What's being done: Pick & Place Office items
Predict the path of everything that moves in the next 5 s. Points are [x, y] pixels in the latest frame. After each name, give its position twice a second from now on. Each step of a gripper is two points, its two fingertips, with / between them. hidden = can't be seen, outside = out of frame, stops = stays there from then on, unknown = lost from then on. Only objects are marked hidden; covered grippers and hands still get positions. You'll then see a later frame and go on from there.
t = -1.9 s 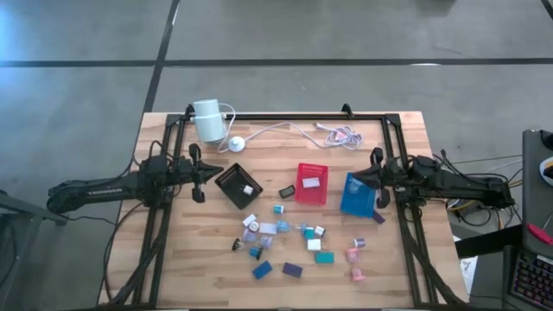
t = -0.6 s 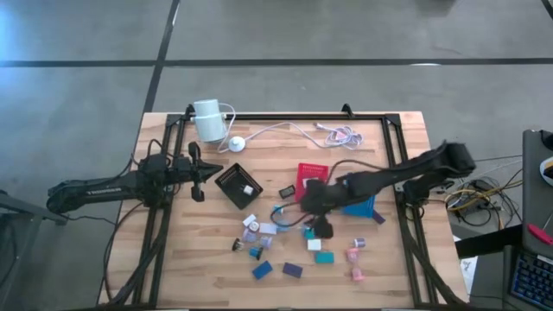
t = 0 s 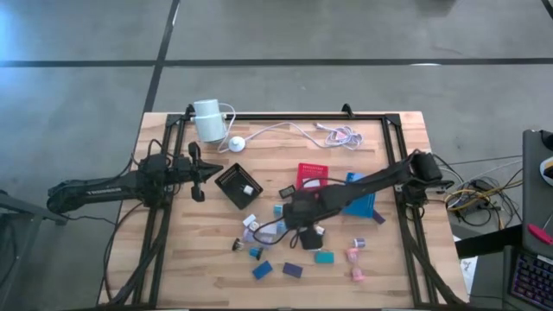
blue hourglass: [292, 227] [292, 227] [291, 226] [290, 213] [303, 192] stops
robot's left gripper: [223, 167]/[223, 168] [223, 167]/[223, 168] [223, 167]/[223, 168] [223, 167]/[223, 168] [224, 165]/[224, 165] [254, 174]/[254, 179] [288, 171]/[285, 190] [300, 176]/[295, 197] [301, 180]/[296, 200] [302, 183]/[298, 195] [301, 183]/[298, 195]
robot's right gripper: [298, 235]/[295, 219] [299, 237]/[296, 223] [298, 232]/[297, 224] [296, 222]/[295, 213] [308, 196]/[309, 187] stops

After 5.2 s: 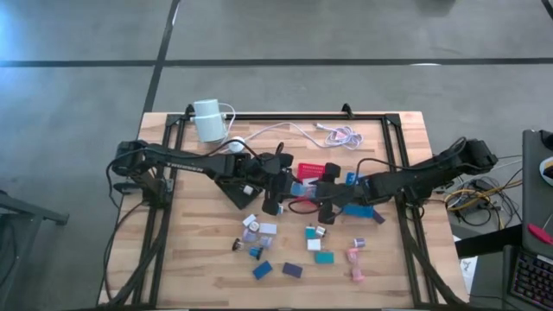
blue hourglass: [303, 190] [303, 187] [300, 185] [305, 185] [306, 185] [306, 186] [306, 189] [324, 183] [340, 186] [357, 189] [352, 193]
robot's left gripper: [301, 183]/[297, 195] [298, 179]/[295, 191] [289, 175]/[286, 189] [295, 176]/[292, 190] [295, 176]/[292, 190] [295, 176]/[292, 190] [290, 173]/[285, 195] [247, 169]/[245, 186] [230, 176]/[230, 177] stops
robot's right gripper: [306, 199]/[308, 184] [312, 197]/[315, 180] [329, 197]/[331, 177] [321, 203]/[324, 177] [312, 198]/[315, 174] [313, 195]/[314, 181] [313, 197]/[314, 184] [332, 191]/[332, 178] [362, 190]/[359, 177] [367, 196]/[363, 184] [361, 199]/[358, 187]

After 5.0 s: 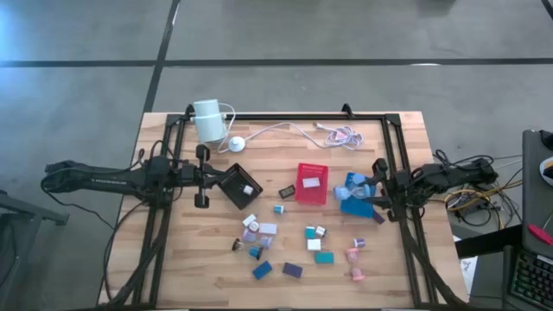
blue hourglass: [352, 193] [356, 172] [359, 191] [362, 196] [365, 190] [365, 188] stops
robot's right gripper: [361, 199]/[358, 187] [364, 179]/[364, 167] [365, 191]/[367, 180] [370, 202]/[372, 191] [372, 193]/[376, 183] [369, 193]/[374, 183] [368, 192]/[372, 184] [368, 192]/[373, 181] [368, 189]/[373, 176] [348, 171]/[350, 160] [367, 174]/[367, 174]

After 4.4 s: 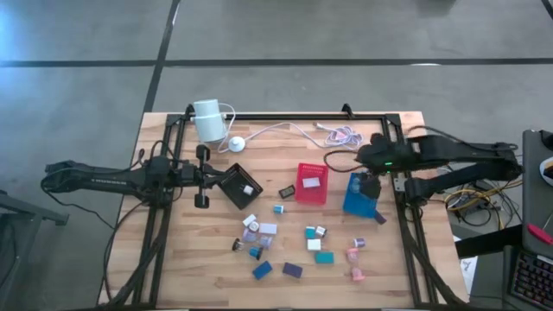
robot's right gripper: [351, 174]/[354, 161] [366, 173]/[366, 173] [368, 183]/[368, 183] [364, 187]/[364, 187] [356, 187]/[356, 187] [353, 186]/[353, 186] [339, 181]/[340, 175] [308, 190]/[306, 175] [286, 199]/[279, 185] [284, 202]/[278, 189] [286, 201]/[280, 190]

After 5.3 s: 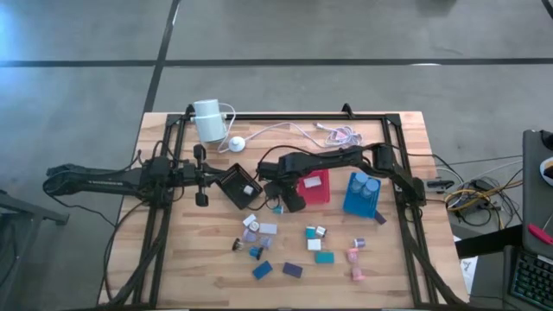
small black rectangular block: hidden [280, 184] [312, 173] [341, 167] [347, 175] [337, 171] [314, 178] hidden hidden [312, 194] [312, 194]
robot's right gripper: [284, 198]/[281, 192] [280, 188]/[277, 182] [301, 171]/[298, 162] [343, 168]/[341, 159] [349, 177]/[347, 169] [336, 174]/[336, 167] [311, 182]/[312, 175] [305, 191]/[306, 185] [305, 194]/[306, 188] [301, 191]/[302, 177] [335, 167]/[335, 165]

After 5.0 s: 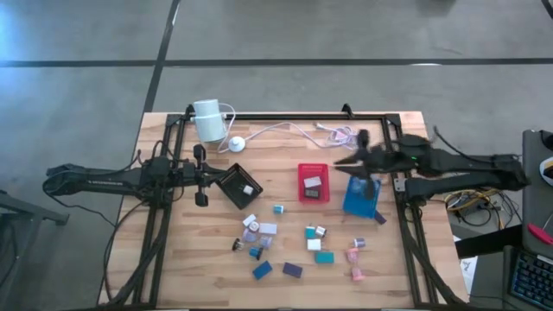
teal and white charger plug: [278, 209] [278, 209] [278, 209] [278, 209] [278, 209] [278, 209] [278, 210] [280, 206] [255, 187] [229, 173] [223, 174]
robot's left gripper: [229, 173]/[229, 173] [229, 172]/[229, 173] [244, 175]/[244, 175] [269, 190]/[269, 195] [279, 195]/[278, 212] [279, 203]/[276, 219] [279, 208]/[277, 215] [284, 203]/[281, 210] [255, 184]/[253, 192] [227, 168]/[227, 176] [224, 173]/[223, 180]
robot's right gripper: [335, 167]/[335, 165] [357, 173]/[357, 173] [356, 175]/[356, 175] [355, 179]/[355, 178] stops

